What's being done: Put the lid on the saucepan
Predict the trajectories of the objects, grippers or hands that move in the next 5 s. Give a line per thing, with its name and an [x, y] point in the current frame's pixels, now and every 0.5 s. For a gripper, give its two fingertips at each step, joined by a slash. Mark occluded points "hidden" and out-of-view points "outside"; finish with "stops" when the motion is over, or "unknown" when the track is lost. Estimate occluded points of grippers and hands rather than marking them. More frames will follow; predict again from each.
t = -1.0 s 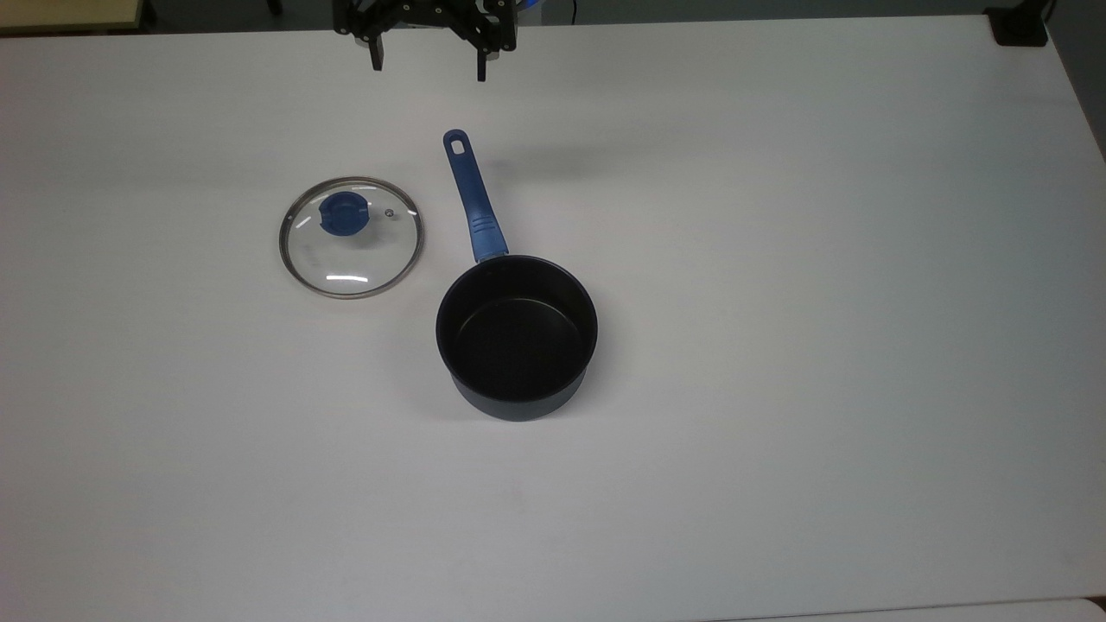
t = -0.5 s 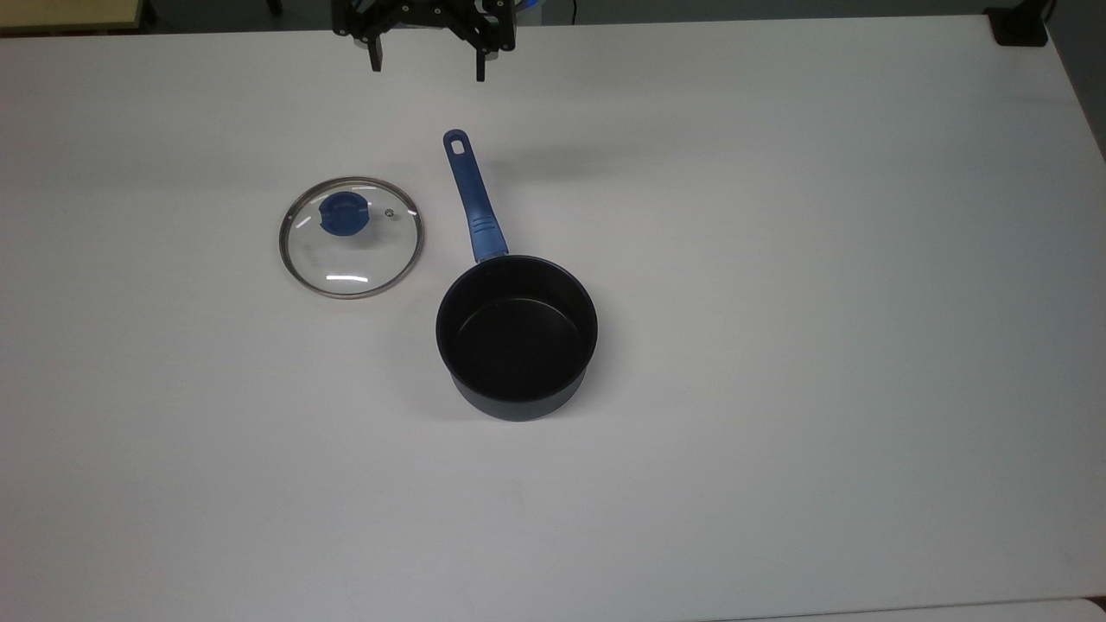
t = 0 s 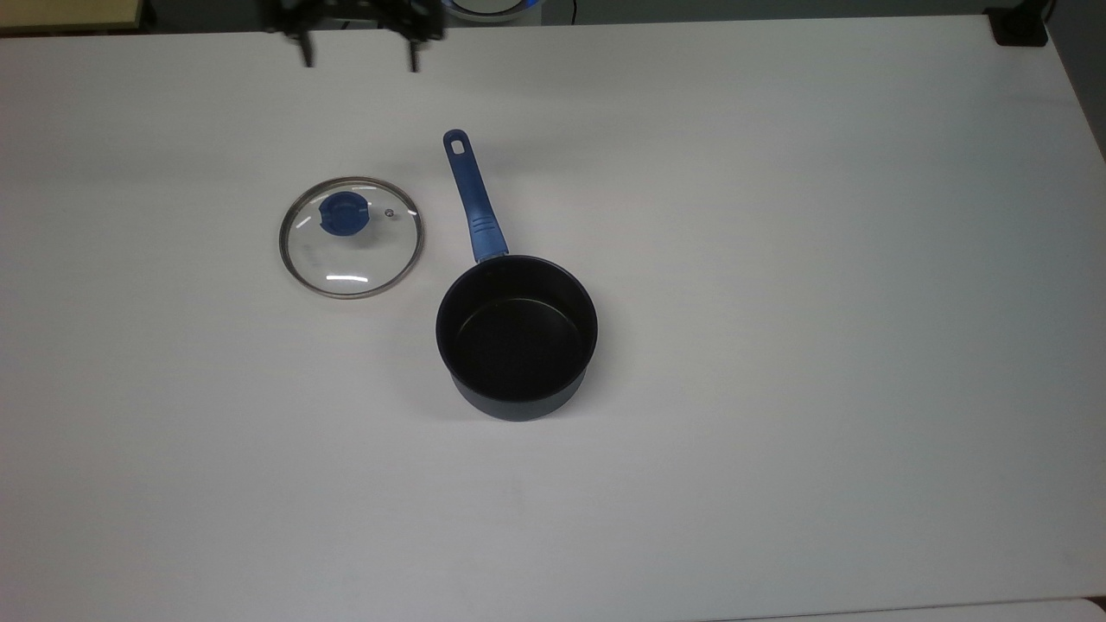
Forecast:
glass lid with blue knob: [351, 235] [351, 235] [351, 235] [351, 235] [340, 236] [338, 246] [441, 289] [498, 313] [509, 313] [518, 315] [522, 318]
black two-finger gripper: [309, 66]/[415, 71] [242, 124]/[336, 121] [278, 189]/[364, 180] [308, 225]/[379, 216] [308, 226]/[365, 220] [304, 232]/[365, 226] [407, 272]/[472, 262] [468, 299]/[532, 288] [478, 299]/[544, 287] [488, 301]/[552, 289] [491, 302]/[559, 291]

